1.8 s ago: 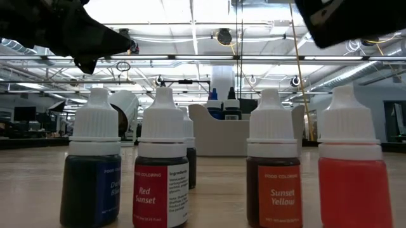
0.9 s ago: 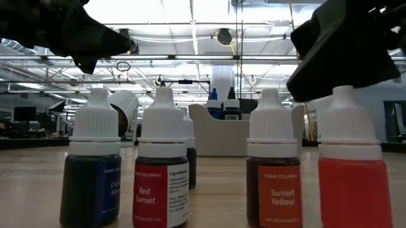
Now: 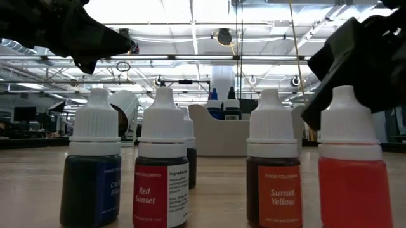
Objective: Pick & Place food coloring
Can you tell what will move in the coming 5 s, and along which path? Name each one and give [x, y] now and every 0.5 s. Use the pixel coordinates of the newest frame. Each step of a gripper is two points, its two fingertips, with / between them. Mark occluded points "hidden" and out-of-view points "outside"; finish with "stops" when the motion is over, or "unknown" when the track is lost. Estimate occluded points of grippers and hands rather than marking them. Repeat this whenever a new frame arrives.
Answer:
bright red food coloring bottle: [351, 164] [351, 164] [351, 164] [345, 164] [350, 156] hidden hidden hidden hidden hidden [398, 79]
robot's right gripper: [342, 143]/[292, 152] [358, 194]/[295, 186] [312, 169]/[274, 169] [304, 169]/[278, 168] [317, 173]/[306, 171] outside/[386, 120] outside/[391, 115] outside/[391, 117] outside/[393, 129] outside/[393, 129] [380, 89]/[362, 93]

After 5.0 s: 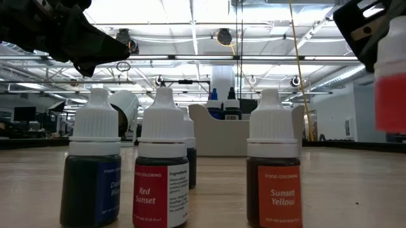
bright red food coloring bottle: [398, 79] [391, 14] [344, 44] [297, 75] [259, 100] [258, 101] [260, 102] [261, 102] [261, 101] hidden hidden
robot's left gripper: [130, 52]/[129, 49] [130, 52]/[129, 49] [131, 52]/[129, 49] [135, 55]/[134, 53] [136, 57]/[134, 55] [140, 64]/[139, 62] [137, 70]/[137, 68] [137, 70]/[137, 68] [138, 71]/[138, 69] [138, 71]/[138, 69] [142, 74]/[142, 72]
robot's right gripper: [380, 89]/[362, 93] [386, 11]/[368, 21] outside [265, 61]/[265, 61] [253, 103]/[254, 103] [253, 105]/[253, 105] [255, 96]/[256, 97] [257, 101]/[257, 101] [257, 102]/[258, 102] [264, 116]/[265, 116] [266, 120]/[266, 120]

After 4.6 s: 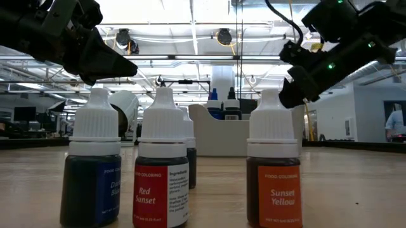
robot's left gripper: [138, 71]/[138, 69] [143, 75]/[143, 73] [144, 75]/[144, 73] [143, 75]/[144, 73] [137, 72]/[136, 69] [135, 71]/[134, 68] [136, 70]/[135, 67] [140, 72]/[140, 70] [146, 61]/[146, 58] [148, 31]/[147, 28] [148, 39]/[147, 36]
robot's right gripper: [266, 119]/[267, 119] [263, 117]/[264, 117] [253, 124]/[254, 124] [252, 123]/[254, 123] [252, 124]/[253, 124] [252, 125]/[254, 125] [258, 131]/[259, 130] [258, 130]/[260, 129] [258, 130]/[260, 129] [251, 119]/[252, 119] [243, 117]/[245, 116]

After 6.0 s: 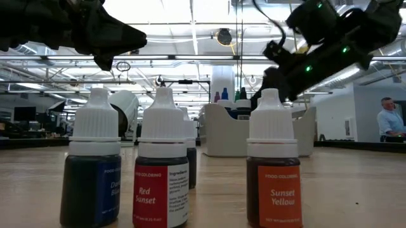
robot's left gripper: [148, 39]/[146, 35] [147, 45]/[146, 42] [138, 54]/[136, 50] [159, 68]/[157, 64] outside outside [192, 96]/[200, 71] [180, 139]/[183, 131] [178, 143]/[178, 138] [182, 142]/[183, 138] [181, 142]/[180, 139]
robot's right gripper: [246, 115]/[251, 115] [273, 55]/[272, 57] [337, 78]/[337, 78] [348, 48]/[348, 48] [340, 52]/[340, 52] [343, 69]/[342, 69] stops

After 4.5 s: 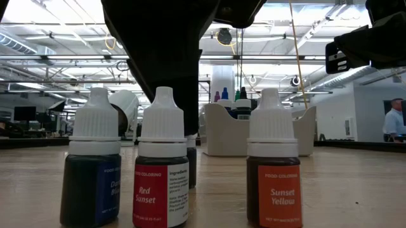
robot's left gripper: [182, 142]/[183, 138] [181, 142]/[180, 139] [190, 123]/[189, 121] [274, 46]/[277, 44] [272, 89]/[274, 88] [277, 100]/[279, 100] [277, 111]/[278, 111] [275, 129]/[277, 129] [276, 129]/[278, 130] [274, 128]/[277, 129] [277, 127]/[280, 127]
robot's right gripper: [342, 71]/[342, 71] [342, 71]/[342, 71] [342, 71]/[342, 71] [334, 72]/[334, 72] [328, 50]/[328, 50] [324, 47]/[324, 47] stops

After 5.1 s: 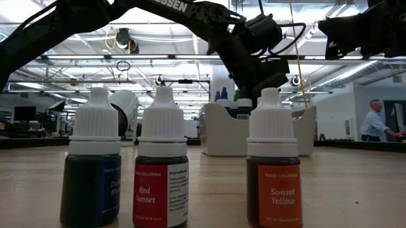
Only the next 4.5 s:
Dark Blue food coloring bottle: [93, 163] [93, 163] [93, 163] [93, 163] [93, 163] [93, 163] [93, 163] [101, 162] [147, 38] [233, 11]
robot's left gripper: [277, 126]/[282, 127] [250, 38]/[256, 27] outside [124, 51]/[94, 12] [133, 115]/[64, 59] [132, 149]/[58, 127] [131, 158]/[75, 147] [100, 154]/[79, 150] [106, 61]/[86, 42] [242, 10]/[243, 2]
robot's right gripper: [324, 49]/[324, 49] [325, 55]/[325, 55] [326, 67]/[326, 67] [326, 67]/[326, 67] [327, 76]/[327, 76] stops

